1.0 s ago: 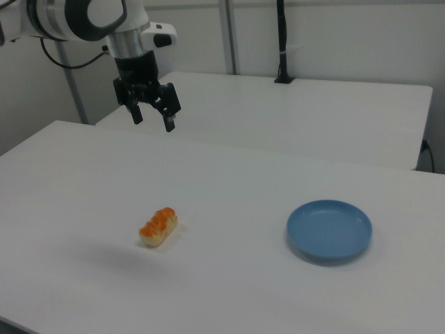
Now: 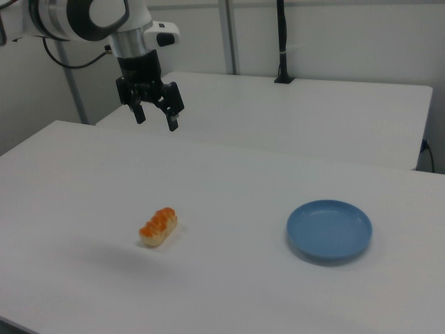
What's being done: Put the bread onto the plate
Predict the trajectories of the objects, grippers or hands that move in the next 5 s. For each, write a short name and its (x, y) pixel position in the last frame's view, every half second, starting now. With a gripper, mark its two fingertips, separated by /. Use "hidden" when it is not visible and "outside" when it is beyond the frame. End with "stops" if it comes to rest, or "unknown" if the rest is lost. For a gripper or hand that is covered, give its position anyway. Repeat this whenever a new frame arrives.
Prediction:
orange-topped bread roll: (159, 227) (159, 227) (159, 227) (159, 227) (159, 227) (159, 227) (160, 227) (160, 228) (196, 209) (237, 188) (293, 195)
gripper: (173, 130)/(143, 123) (174, 129)/(142, 124) (174, 130)/(142, 125) (174, 132)/(142, 128) (159, 156)/(129, 150) (159, 189)/(131, 183) (173, 215)/(147, 209) (175, 227)/(156, 222) (184, 207)/(174, 204) (245, 181)/(233, 180) (306, 188)/(295, 187)

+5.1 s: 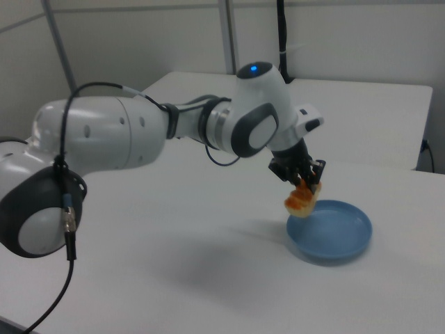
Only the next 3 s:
orange-topped bread roll: (303, 198) (315, 210) (327, 222) (330, 225) stops
gripper: (312, 191)/(301, 191) (330, 216)/(318, 214) (342, 219)/(315, 217) (348, 212)/(313, 210) (323, 178)/(292, 170) (221, 141)/(197, 130) (179, 134)/(153, 123)

